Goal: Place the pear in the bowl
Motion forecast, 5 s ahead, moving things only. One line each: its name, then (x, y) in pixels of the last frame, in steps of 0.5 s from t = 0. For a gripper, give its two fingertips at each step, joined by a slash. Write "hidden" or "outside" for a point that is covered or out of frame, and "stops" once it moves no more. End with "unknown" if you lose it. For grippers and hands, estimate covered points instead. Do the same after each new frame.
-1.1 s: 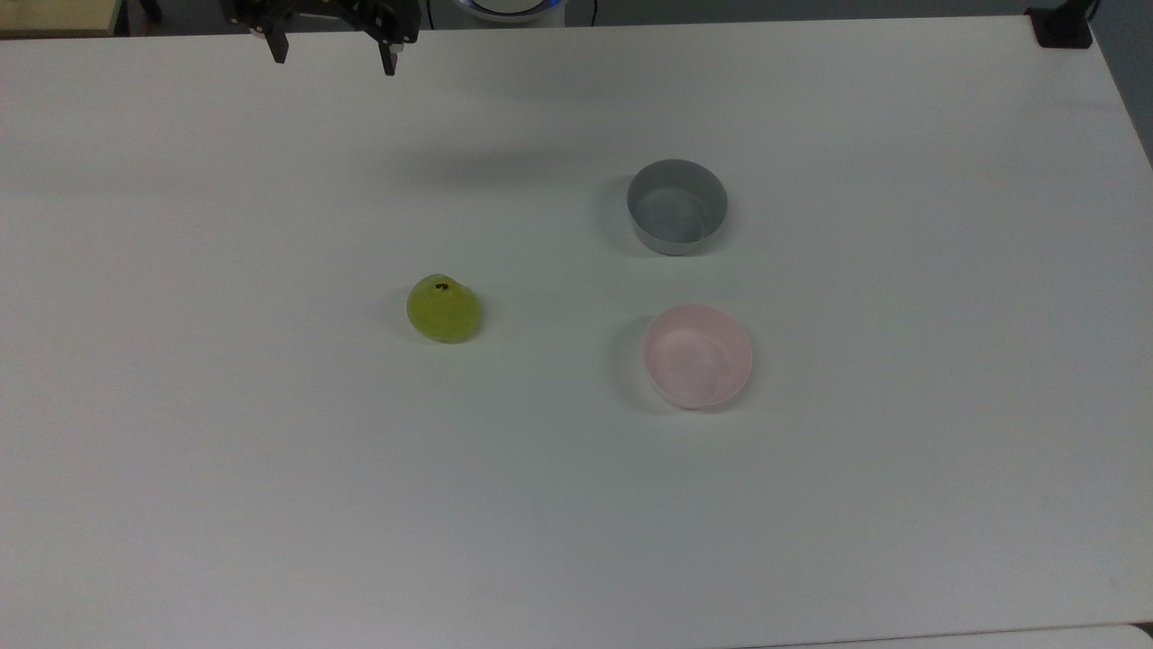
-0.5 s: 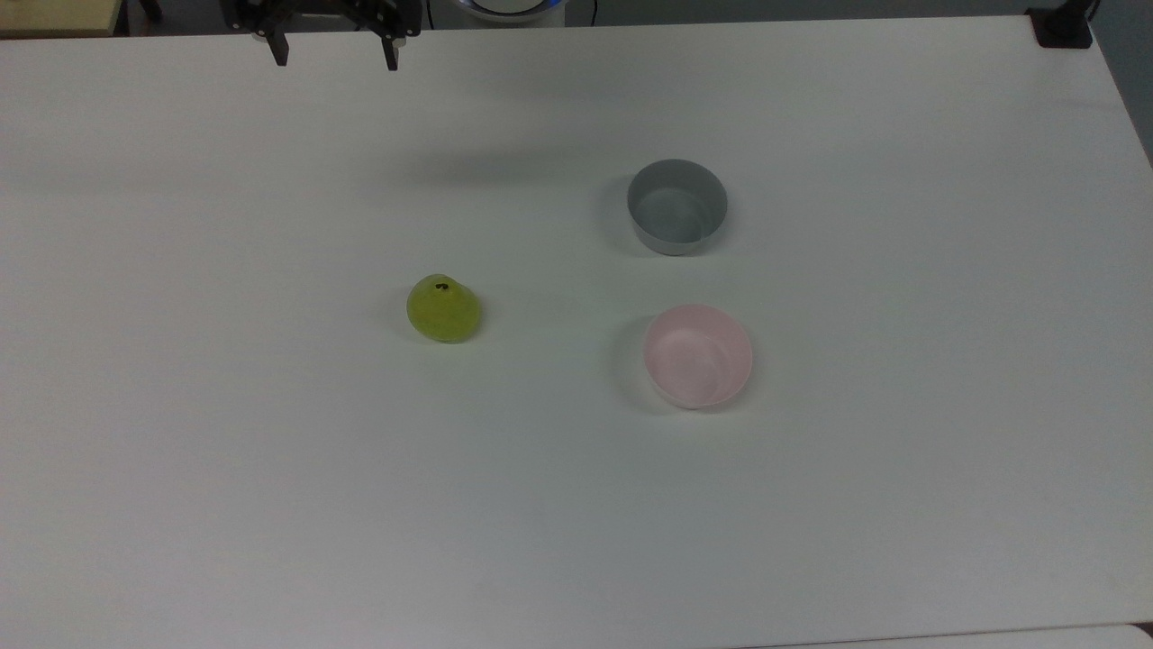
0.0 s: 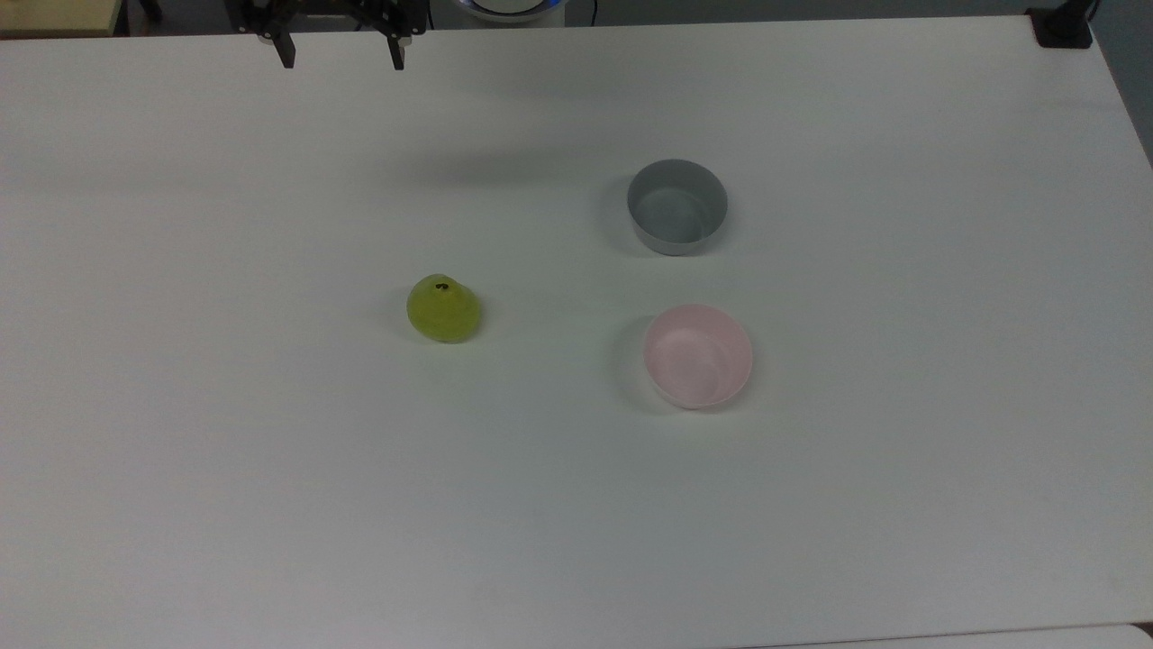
green pear: (445, 308) (445, 308) (445, 308) (445, 308) (445, 308) (443, 309) (440, 310) (418, 288) (391, 220) (533, 239) (658, 279)
gripper: (297, 59)/(397, 61) (299, 60)/(398, 62) (315, 112)/(412, 114) (354, 218)/(443, 218) (404, 283)/(486, 276) (399, 302)/(477, 295) (405, 302)/(469, 296) (379, 277)/(450, 274) (351, 209)/(429, 208) (488, 233)/(563, 226) (643, 274)/(715, 265)

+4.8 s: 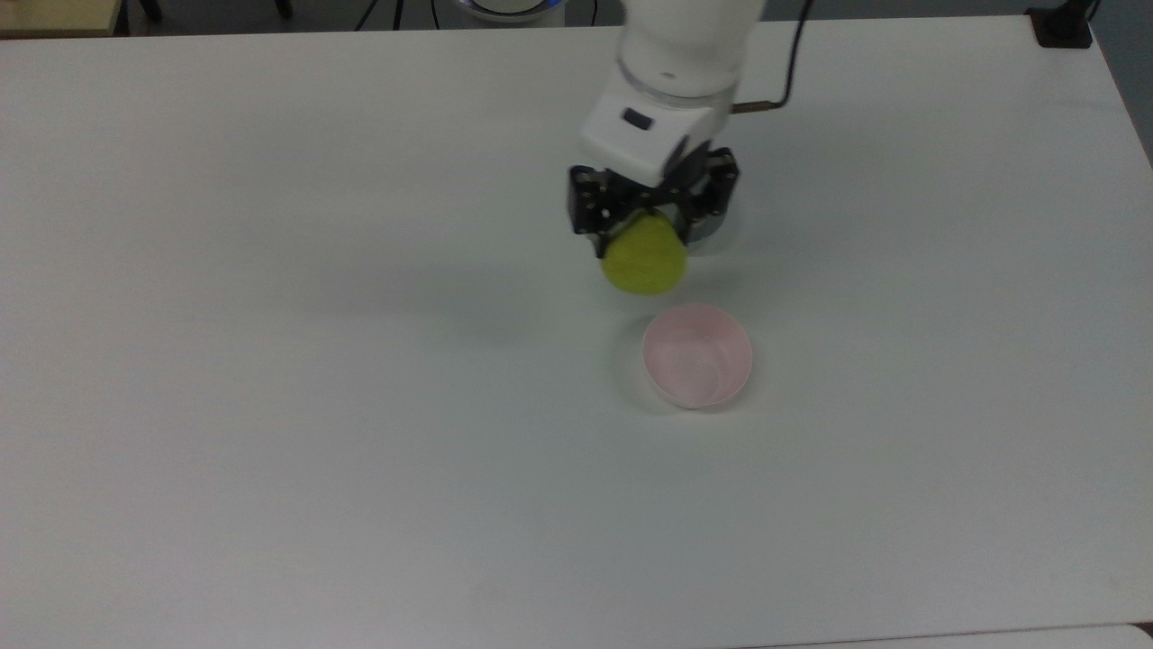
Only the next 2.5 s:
green pear: (643, 254) (681, 319) (682, 339) (684, 359) stops
gripper: (601, 249)/(675, 241) (651, 316)/(719, 308) (651, 337)/(713, 330) (647, 337)/(723, 328) (596, 278)/(687, 277) (440, 172)/(541, 181)

